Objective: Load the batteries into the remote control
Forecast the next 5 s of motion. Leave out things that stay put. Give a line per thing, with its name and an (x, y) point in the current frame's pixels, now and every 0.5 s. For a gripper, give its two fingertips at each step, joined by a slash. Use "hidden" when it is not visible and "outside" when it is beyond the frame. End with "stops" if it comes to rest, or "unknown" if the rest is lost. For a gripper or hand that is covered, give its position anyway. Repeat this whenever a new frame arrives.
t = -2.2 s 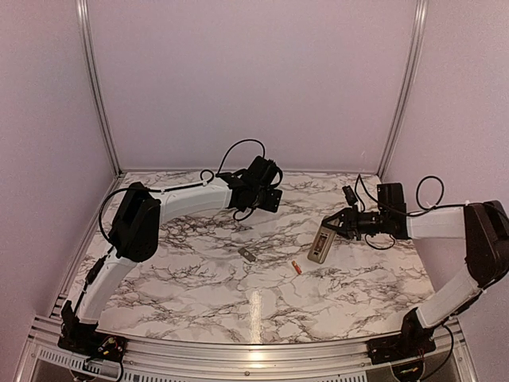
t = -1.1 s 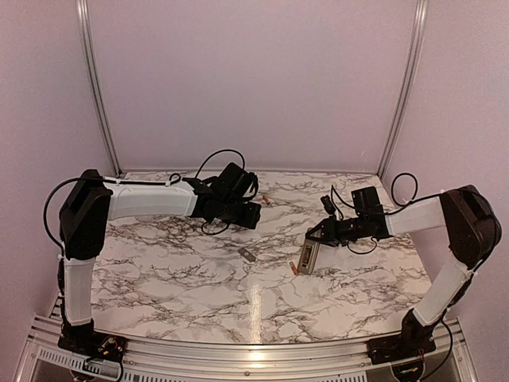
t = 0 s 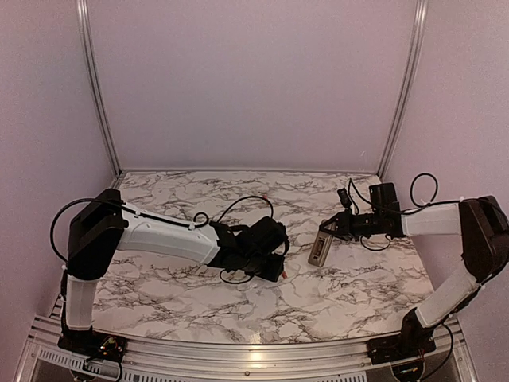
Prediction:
gray remote control: (321, 247) (321, 249) (321, 251) (314, 253) (295, 261) (284, 269) (280, 276) (278, 277) stops
orange battery: (283, 273) hidden hidden hidden (281, 260) (277, 266) (273, 272) (272, 276) hidden hidden hidden
robot's left gripper: (269, 266)/(282, 270) (275, 268)/(289, 273) (273, 271)/(276, 273) (268, 262)/(271, 263) (277, 258)/(280, 259) (271, 268)/(274, 269) (266, 276)/(269, 277) (268, 277)/(271, 278) (270, 279)/(273, 280) (271, 276)/(274, 276) (269, 274)/(273, 274)
robot's right gripper: (321, 227)/(323, 229) (321, 230)/(324, 231) (321, 231)/(323, 233) (315, 233)/(317, 235) (292, 240)/(293, 242) (283, 252)/(285, 256) (278, 256)/(280, 260) stops

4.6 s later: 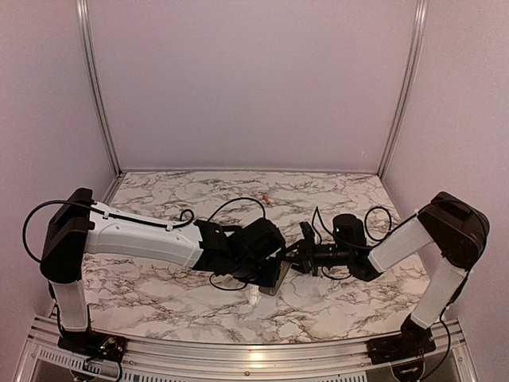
gray remote control: (275, 276) (274, 275) (274, 275) (274, 274) (273, 274) (273, 277) (273, 281) (273, 286) (271, 290) (271, 293) (270, 295)
orange battery: hidden hidden hidden hidden hidden hidden (270, 280) (270, 288) (268, 292) hidden hidden
robot's left gripper: (270, 275)/(273, 276) (270, 274)/(273, 274) (269, 273)/(272, 274) (266, 270)/(272, 272) (259, 268)/(271, 271) (255, 262)/(276, 268) (250, 247)/(268, 259) (255, 269)/(257, 287) (265, 292)/(263, 303) (268, 297)/(265, 307) (270, 297)/(268, 307)
robot's right gripper: (277, 255)/(278, 259) (277, 254)/(278, 259) (277, 254)/(278, 258) (277, 253)/(279, 257) (276, 253)/(277, 257) (275, 254)/(276, 258) (274, 257)/(275, 261) (270, 265)/(271, 269) (266, 270)/(267, 273) (264, 272)/(265, 275) (263, 274)/(264, 277)

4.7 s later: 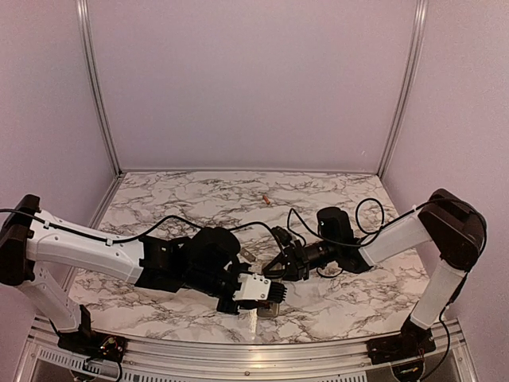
gray remote control: (270, 294) (270, 295) (269, 296) (268, 291) (267, 282) (263, 262) (264, 260) (263, 256) (253, 254) (236, 242) (229, 237)
orange battery: hidden hidden hidden hidden (264, 285) (259, 267) (259, 267) (258, 264) (249, 262) (233, 250) (226, 245)
robot's left gripper: (270, 296)/(268, 307) (269, 300)/(267, 307) (269, 302)/(268, 304) (267, 294)/(267, 300) (251, 226)/(268, 263) (251, 252)/(268, 264) (250, 253)/(262, 259) (257, 260)/(265, 263) (248, 261)/(255, 262) (228, 247)/(235, 246) (222, 241)/(228, 241)
robot's right gripper: (264, 273)/(265, 276) (263, 274)/(264, 277) (263, 273)/(264, 276) (263, 271)/(264, 274) (265, 259)/(266, 261) (263, 240)/(264, 242) (263, 240)/(264, 242) (261, 239)/(262, 240) (267, 213)/(271, 219) (266, 196)/(278, 195) (266, 207)/(277, 204)

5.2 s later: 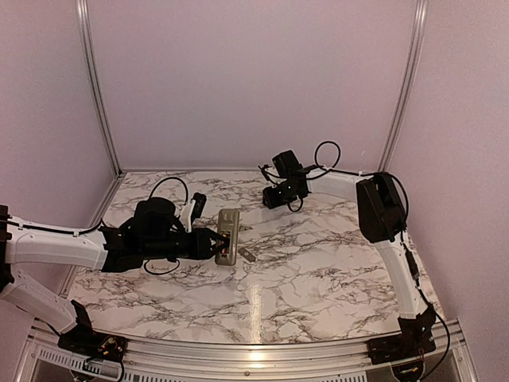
gray remote control: (227, 237) (224, 236) (223, 241) (245, 280) (259, 294) (259, 298) stops
orange battery: (224, 245) (220, 244) (220, 249) (240, 285) hidden hidden (255, 302) stops
orange battery: hidden hidden hidden (285, 190) (297, 190) (297, 194) (291, 203) (274, 209) (265, 205) (262, 206) (262, 210)
robot's left gripper: (222, 242)/(228, 242) (218, 240)/(224, 240) (217, 246)/(224, 246) (239, 283)/(246, 287) (253, 293)/(259, 297) (250, 293)/(263, 302) (234, 255)/(252, 266) (230, 231)/(237, 234) (244, 214)/(249, 214) (248, 206)/(252, 205) (258, 205)/(261, 204)
robot's right gripper: (265, 204)/(275, 201) (266, 202)/(272, 200) (271, 209)/(273, 208) (287, 193)/(289, 193) (302, 192)/(303, 191) (301, 196)/(302, 195) (295, 206)/(296, 205) (278, 215)/(278, 214) (269, 210)/(269, 209) (266, 211)/(265, 211) (265, 212)/(264, 212)

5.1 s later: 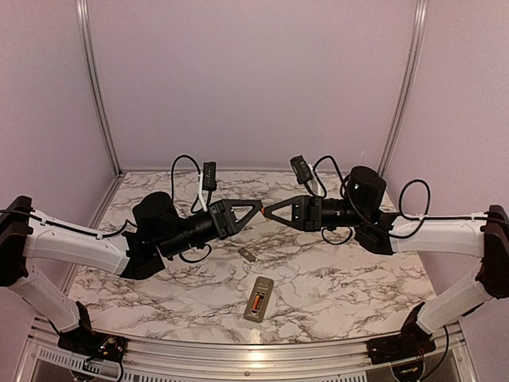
orange battery: (262, 211) (262, 223) (259, 262) (261, 296) (260, 301) stops
robot's left gripper: (259, 205)/(261, 205) (258, 215)/(259, 215) (255, 257)/(258, 258) (261, 287)/(264, 288) (261, 293)/(264, 294) (260, 296)/(263, 297) (254, 288)/(266, 294) (231, 300)/(242, 307) (240, 305)/(250, 312) stops
robot's right gripper: (264, 213)/(264, 213) (266, 221)/(266, 219) (291, 232)/(297, 229) (288, 255)/(295, 253) (282, 267)/(288, 264) (282, 269)/(288, 266) (280, 270)/(284, 267) (269, 276)/(272, 274) (264, 288)/(265, 286) (261, 294)/(262, 293) (259, 293)/(260, 291)

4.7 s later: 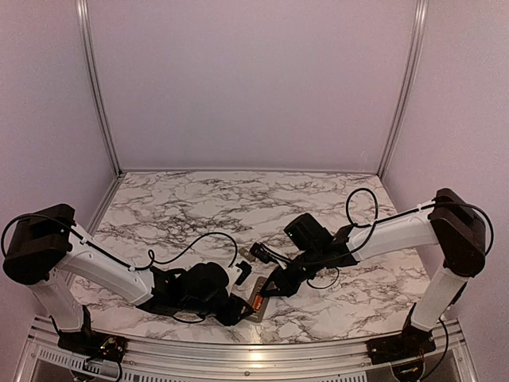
gray remote control: (258, 299) (258, 299) (258, 299) (258, 300) (258, 300) (258, 300) (260, 300) (261, 301) (264, 301) (271, 297) (278, 291)
robot's left gripper: (243, 306)/(252, 312) (243, 306)/(253, 311) (243, 306)/(253, 311) (244, 305)/(253, 311) (244, 306)/(253, 311) (244, 306)/(253, 311) (240, 292)/(255, 300) (247, 297)/(268, 312) (249, 298)/(265, 313) (259, 292)/(267, 308) (270, 283)/(274, 300)
robot's right gripper: (261, 295)/(262, 293) (258, 292)/(259, 290) (259, 295)/(260, 293) (259, 294)/(260, 293) (260, 295)/(260, 295) (259, 299)/(259, 299) (257, 282)/(259, 280) (274, 259)/(278, 257) (281, 253)/(285, 251) (294, 248)/(298, 247) (302, 243)/(305, 242)

